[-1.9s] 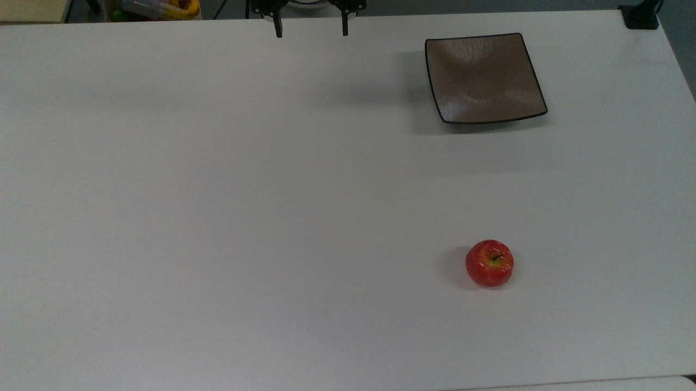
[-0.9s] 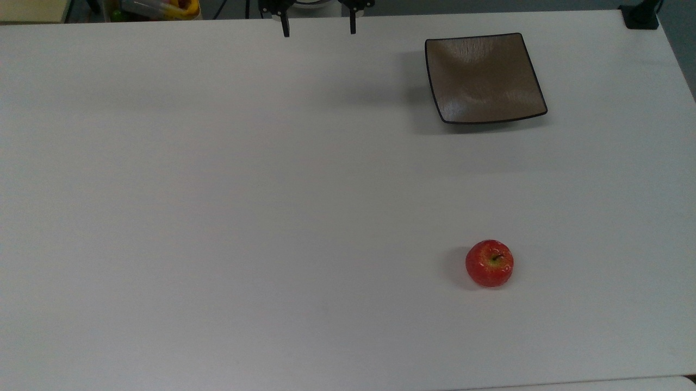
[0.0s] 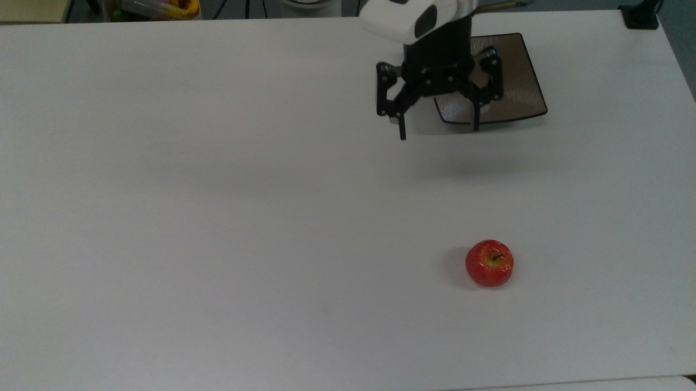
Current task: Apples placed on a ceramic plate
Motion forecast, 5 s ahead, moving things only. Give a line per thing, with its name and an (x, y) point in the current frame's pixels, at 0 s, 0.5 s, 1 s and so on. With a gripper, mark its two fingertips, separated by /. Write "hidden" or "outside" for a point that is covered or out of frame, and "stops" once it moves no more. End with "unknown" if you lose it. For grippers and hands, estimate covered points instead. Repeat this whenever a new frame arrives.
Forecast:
red apple: (489, 263) (489, 263) (489, 263) (489, 263) (489, 263) (491, 264) (492, 265) (503, 241) (491, 153) (462, 38) hidden
gripper: (404, 134)/(470, 127) (452, 206)/(514, 198) (460, 252)/(515, 246) (476, 259)/(527, 251) (470, 263)/(518, 258) (469, 270)/(515, 264) (473, 274)/(509, 269) (490, 260)/(531, 256) (463, 160)/(519, 162) (430, 38)/(486, 41) outside

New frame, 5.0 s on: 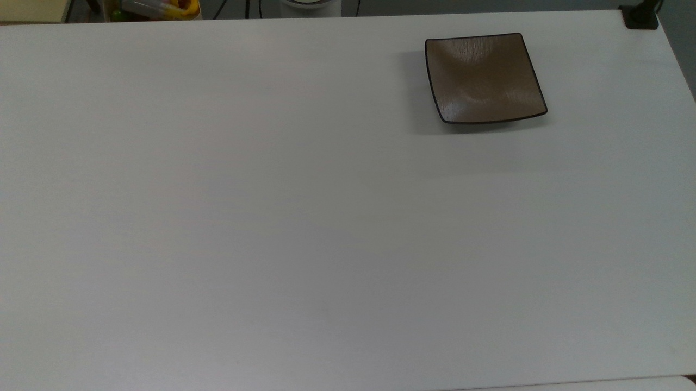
red apple: hidden (433, 0) (463, 13) (472, 46) (480, 67) (485, 75) stops
gripper: outside outside (449, 25)/(480, 15) (459, 58)/(490, 50) (468, 74)/(498, 73) (473, 81)/(504, 81) (468, 79)/(509, 79) (478, 76)/(522, 76) (497, 27)/(552, 36) outside outside

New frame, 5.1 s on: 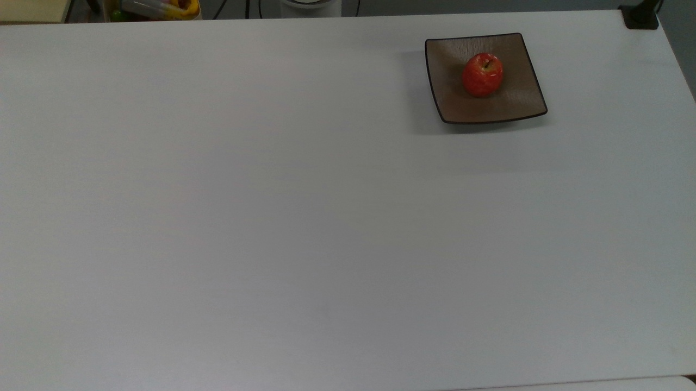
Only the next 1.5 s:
gripper: outside outside (296, 20)/(357, 15) (296, 19)/(357, 13)

